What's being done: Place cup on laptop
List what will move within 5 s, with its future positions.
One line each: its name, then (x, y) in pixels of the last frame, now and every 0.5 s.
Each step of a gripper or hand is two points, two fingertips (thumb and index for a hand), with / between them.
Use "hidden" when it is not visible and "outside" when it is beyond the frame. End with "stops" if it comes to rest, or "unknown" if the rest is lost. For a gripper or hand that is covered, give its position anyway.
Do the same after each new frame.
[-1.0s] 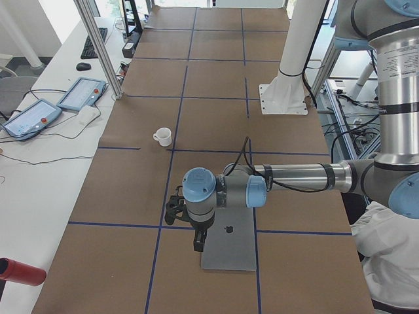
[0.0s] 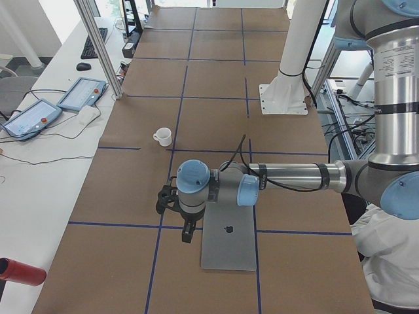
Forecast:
white cup: (163, 137) hidden (163, 137) (164, 136) (166, 135) (167, 134) (173, 139) (183, 155) (194, 170) (214, 197) (226, 215)
robot gripper: (186, 242)/(189, 235) (157, 195)/(159, 189) (145, 156)/(146, 152) (146, 139)/(147, 136) (150, 138)/(152, 136) (155, 137)/(156, 135) (161, 143)/(162, 141) (170, 158)/(171, 156) (179, 174)/(180, 171) (198, 204)/(199, 201) (208, 225)/(209, 221)

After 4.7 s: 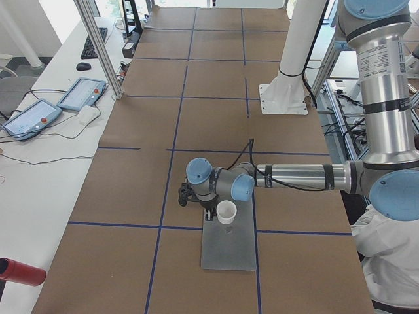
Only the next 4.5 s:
white cup: (225, 212) (226, 217) (227, 222) (227, 227) stops
robot gripper: (209, 220)/(209, 217) (208, 228)/(209, 223) (208, 235)/(208, 230) (207, 242)/(208, 236) (201, 241)/(202, 235) (195, 239)/(196, 233) stops
human hand on the right: outside outside outside outside outside outside outside (399, 229)/(398, 220) (394, 226)/(390, 215) (390, 223)/(382, 211)

